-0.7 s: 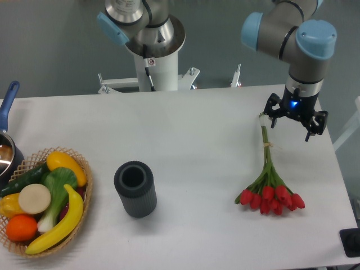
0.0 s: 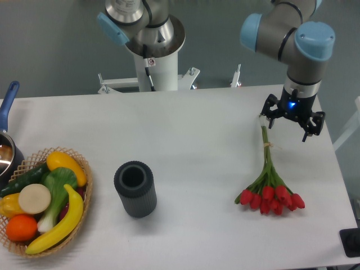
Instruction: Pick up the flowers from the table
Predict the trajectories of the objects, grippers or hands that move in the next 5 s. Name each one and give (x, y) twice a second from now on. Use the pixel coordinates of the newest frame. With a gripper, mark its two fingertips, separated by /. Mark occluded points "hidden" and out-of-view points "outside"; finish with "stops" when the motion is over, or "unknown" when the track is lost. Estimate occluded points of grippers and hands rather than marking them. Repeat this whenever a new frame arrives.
bouquet of red tulips: (269, 179) (269, 179) (269, 179) (269, 179) (269, 179) (269, 179) (269, 179) (270, 178) (271, 178) (268, 175) (248, 158)
gripper: (303, 138)/(272, 126) (289, 147)/(258, 137) (282, 153)/(252, 145) (284, 167)/(255, 160) (282, 171)/(254, 163) (285, 171)/(256, 163) (278, 171)/(261, 167) (275, 171)/(264, 168) (279, 170)/(267, 168) (273, 169)/(260, 167) (254, 148)/(237, 145)

